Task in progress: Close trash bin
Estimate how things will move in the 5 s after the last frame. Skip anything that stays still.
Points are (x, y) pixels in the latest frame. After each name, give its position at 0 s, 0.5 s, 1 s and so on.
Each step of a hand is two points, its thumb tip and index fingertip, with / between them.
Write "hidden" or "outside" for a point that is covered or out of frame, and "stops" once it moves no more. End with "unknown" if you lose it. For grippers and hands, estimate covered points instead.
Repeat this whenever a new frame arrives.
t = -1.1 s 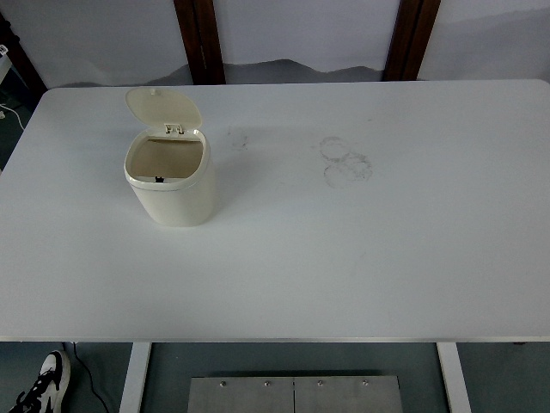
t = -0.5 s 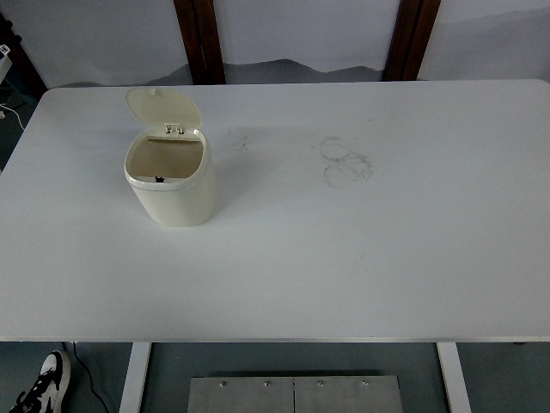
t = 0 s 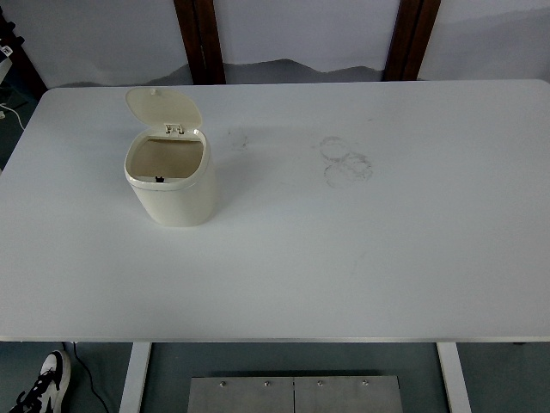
cream trash bin lid: (163, 108) (163, 108) (163, 108) (163, 108) (163, 108) (163, 108) (163, 110) (161, 120) (161, 135) (164, 149) (166, 153)
black and white robot hand: outside outside (94, 17)/(79, 6) (180, 52)/(168, 22) (198, 82)/(187, 48) (204, 90)/(195, 50) (196, 104)/(189, 62) (208, 129)/(208, 84) (184, 144)/(182, 102) (180, 160)/(179, 121) (181, 165)/(180, 126)

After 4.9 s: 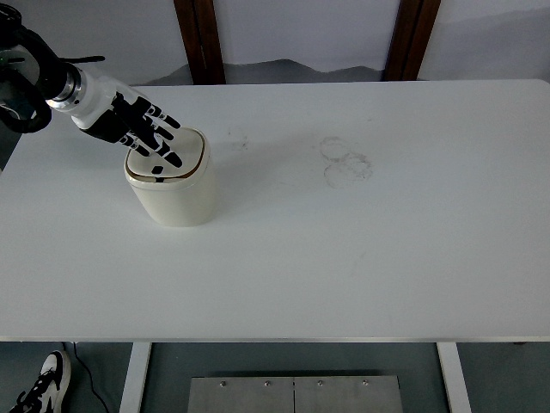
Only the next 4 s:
black and white robot hand: (180, 165)/(179, 127) (186, 163)/(185, 125) (190, 167)/(189, 128) (191, 161)/(190, 123) (191, 115)/(187, 76) (184, 35)/(174, 0) outside outside outside

